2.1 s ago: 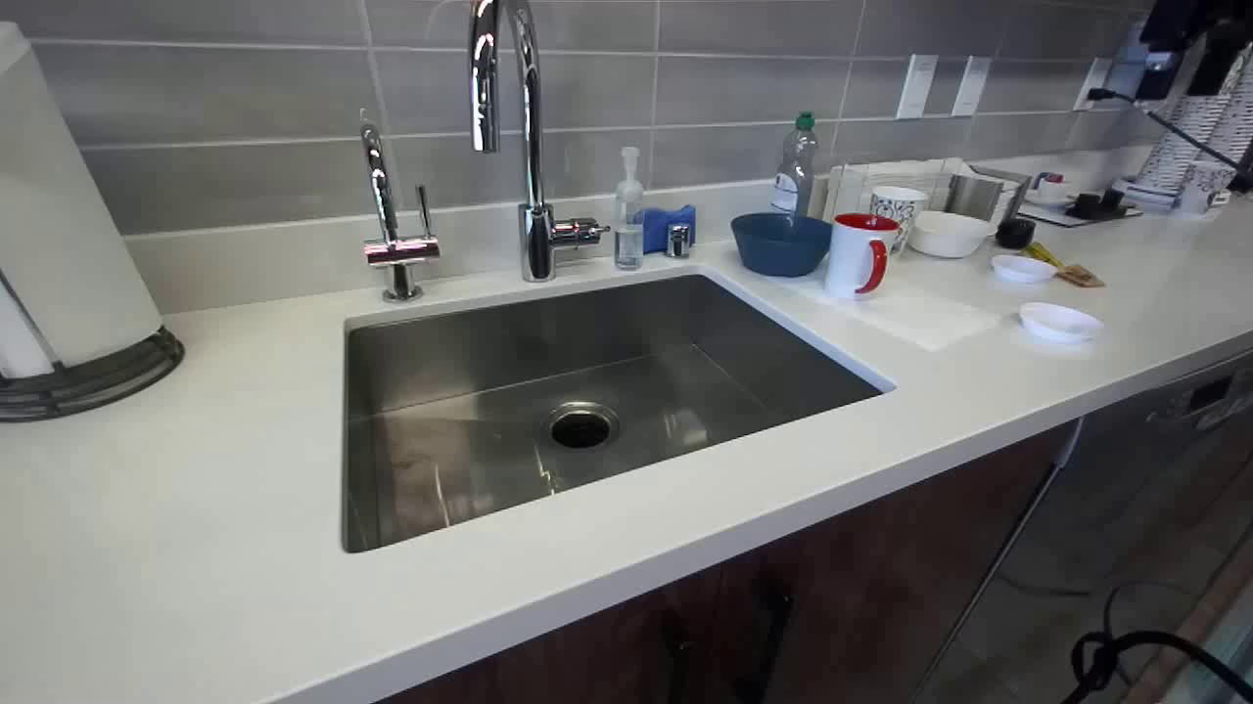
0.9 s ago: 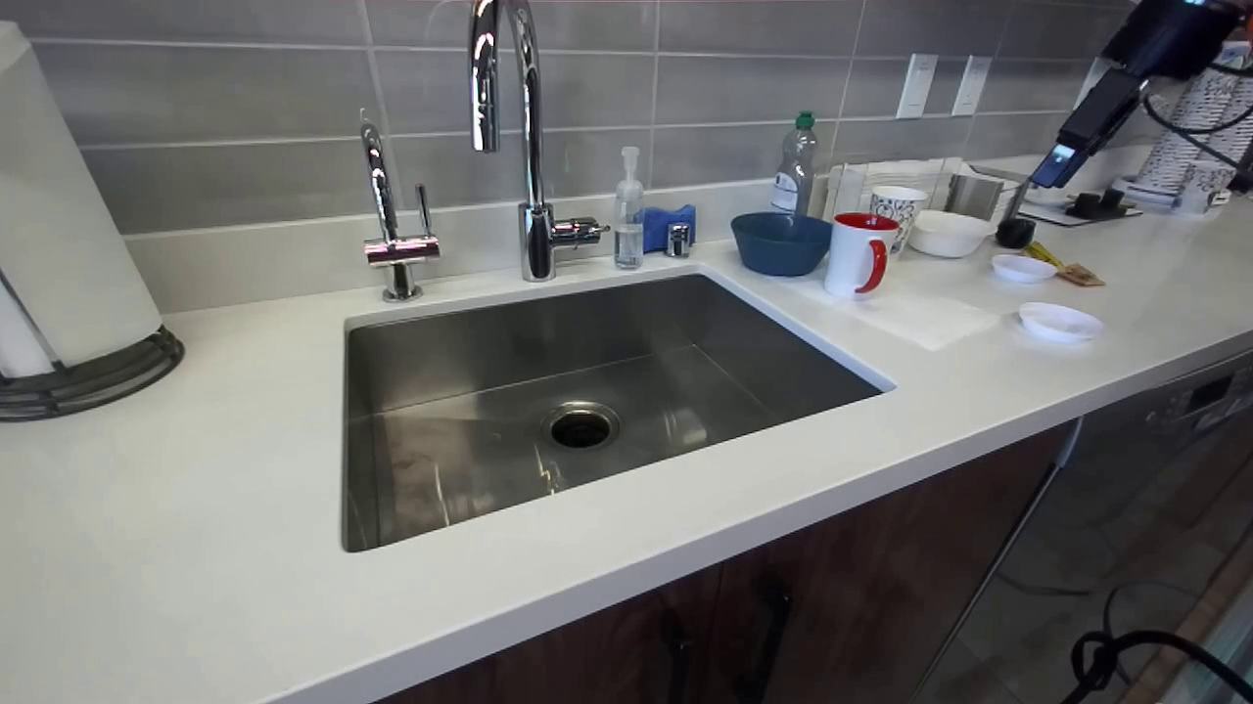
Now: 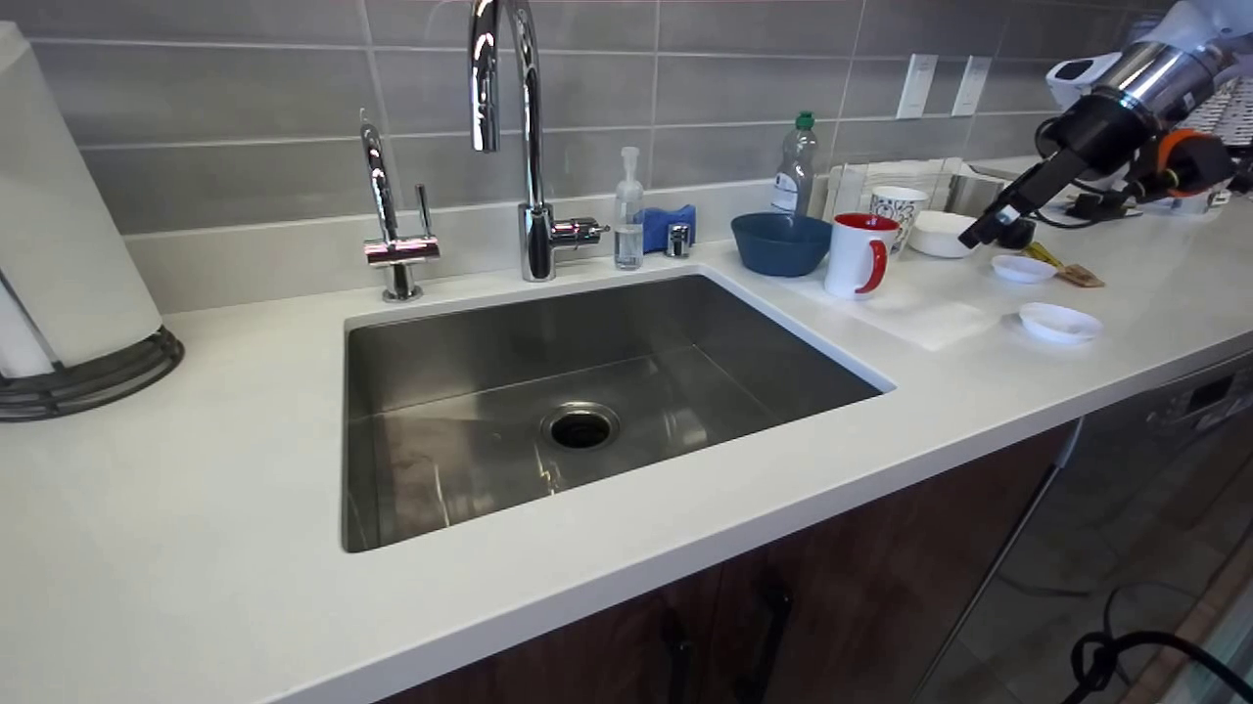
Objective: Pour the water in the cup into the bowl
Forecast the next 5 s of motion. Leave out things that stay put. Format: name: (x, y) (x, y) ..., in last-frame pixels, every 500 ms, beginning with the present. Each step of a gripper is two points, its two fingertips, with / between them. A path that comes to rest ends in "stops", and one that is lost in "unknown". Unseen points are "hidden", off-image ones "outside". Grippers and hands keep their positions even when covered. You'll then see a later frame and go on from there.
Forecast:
gripper: (965, 244)/(979, 239) (954, 242)/(964, 236) (938, 257)/(945, 255) (925, 263)/(937, 265) (919, 270)/(933, 276) (918, 269)/(932, 276) (917, 269)/(931, 275) (904, 270)/(919, 275) (908, 272)/(921, 278) (902, 262)/(913, 269) (883, 262)/(896, 270)

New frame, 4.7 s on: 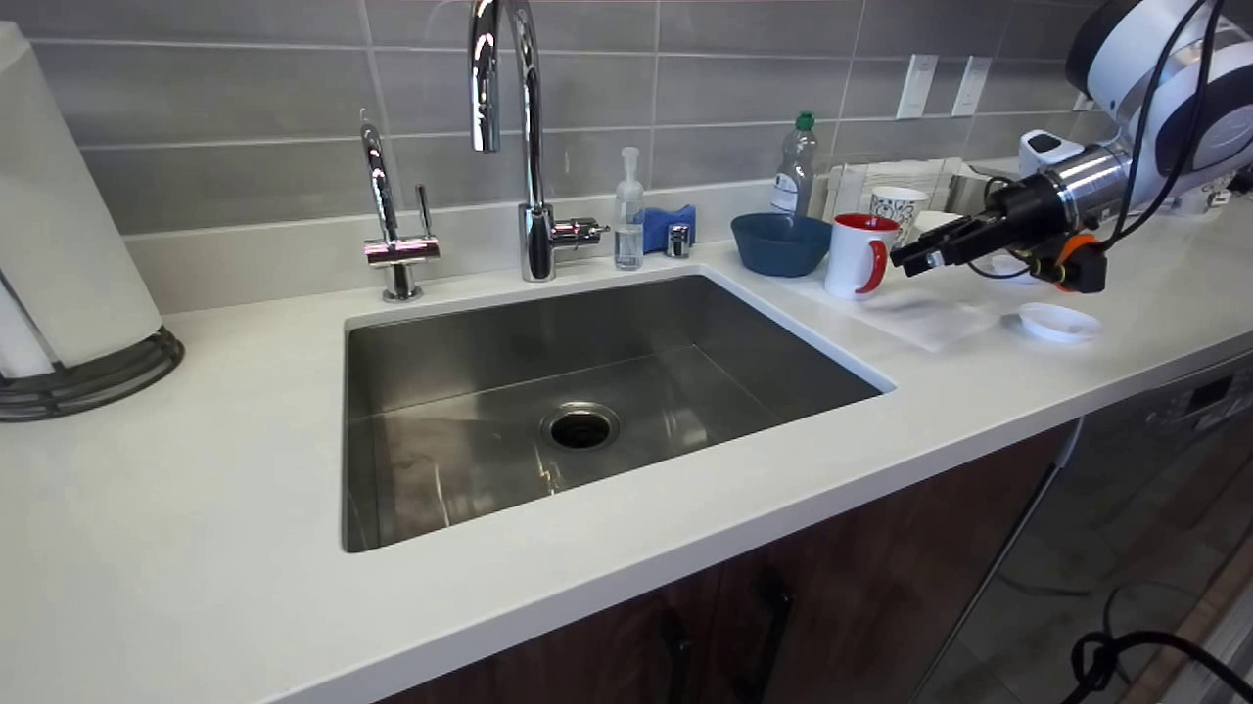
white mug with red handle: (861, 256) (861, 256) (861, 256) (861, 256) (861, 256) (863, 256) (876, 240) (899, 218) (924, 199) (949, 181) (980, 149)
gripper: (892, 261)/(904, 268) (878, 266)/(891, 275) (867, 268)/(880, 278) (857, 272)/(864, 278) (856, 273)/(859, 276) (857, 275)/(858, 277) (870, 265)/(871, 267) (887, 247)/(888, 250) (898, 235)/(900, 237) (950, 224)/(955, 226) (1014, 160)/(1022, 162)

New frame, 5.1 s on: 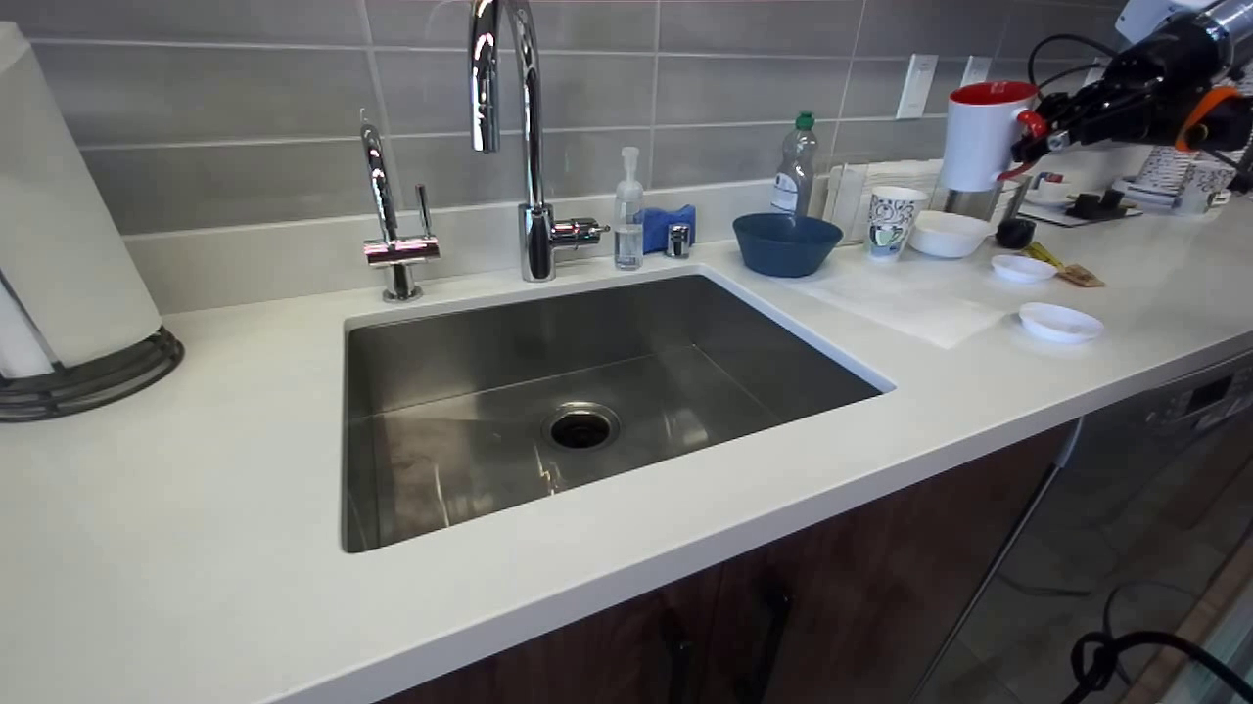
white mug with red handle: (989, 137) (980, 147) (905, 151) (876, 158) (868, 167) (861, 173) (852, 177) (840, 175) (833, 177) (830, 174) (828, 168)
gripper: (1016, 156)/(1024, 157) (1012, 167)/(1019, 168) (930, 176)/(937, 178) (906, 188)/(912, 189) (906, 200)/(912, 202) (892, 201)/(898, 203) (891, 206)/(897, 209) (876, 197)/(882, 200) (873, 197)/(878, 200) (874, 191)/(880, 194) (874, 178)/(880, 181)

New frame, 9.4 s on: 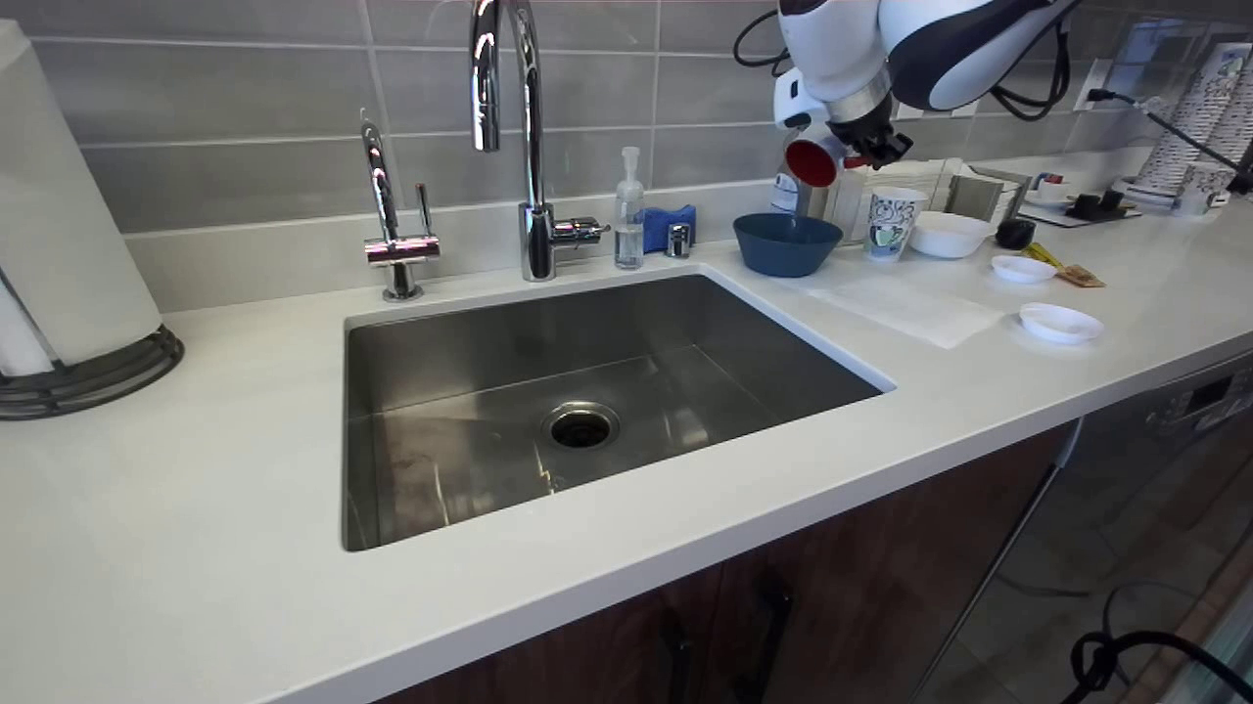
white mug with red handle: (820, 154) (821, 157) (822, 159) (822, 160) (827, 157) (851, 150) (893, 140) (918, 143) (917, 161) stops
gripper: (873, 157)/(880, 161) (870, 167)/(876, 170) (870, 164)/(876, 167) (875, 163)/(882, 166) (880, 161)/(887, 165) (903, 160)/(910, 164) (959, 157)/(966, 162) (966, 174)/(972, 179) (951, 199)/(957, 204) (947, 211)/(954, 215) (942, 210)/(948, 214)

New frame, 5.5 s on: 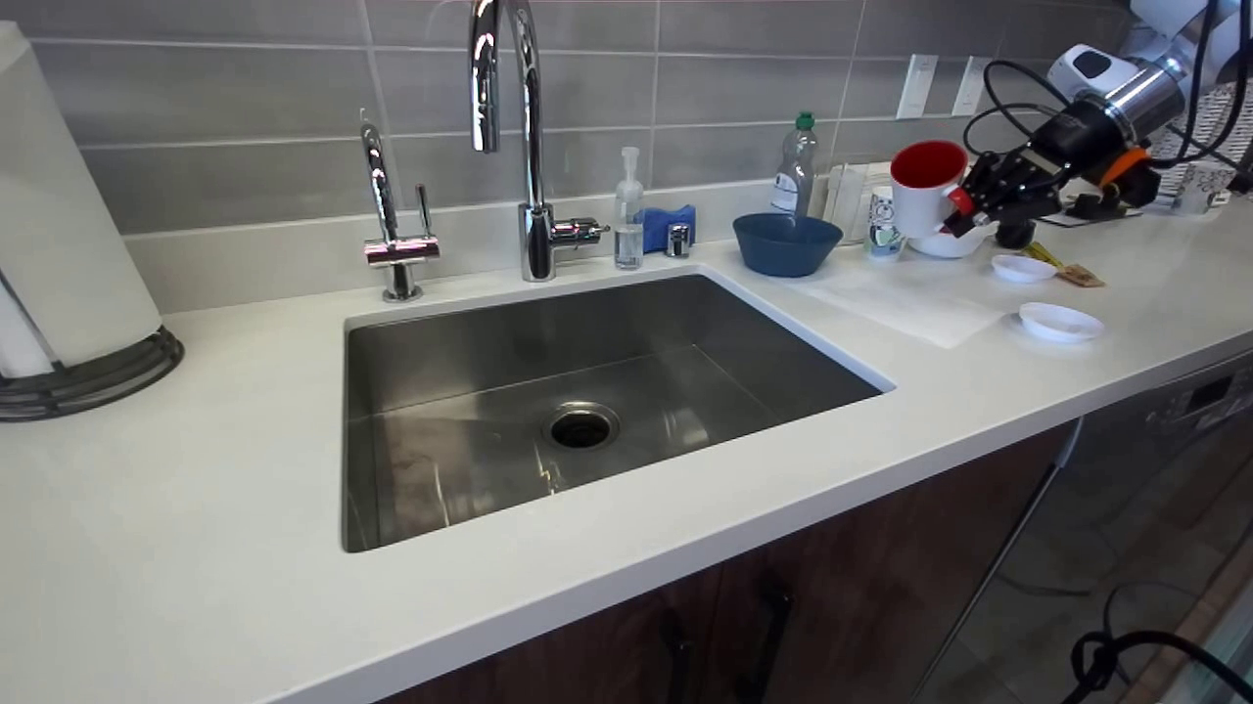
white mug with red handle: (928, 190) (926, 192) (924, 203) (933, 211) (916, 230) (896, 251) (883, 264) stops
gripper: (948, 229)/(953, 233) (944, 230)/(949, 234) (946, 238)/(952, 242) (962, 236)/(969, 239) (943, 260)/(951, 262) (923, 276)/(930, 279) (914, 270)/(937, 277) (912, 258)/(968, 272) (921, 265)/(985, 275) (936, 260)/(999, 262) (980, 228)/(1047, 220)

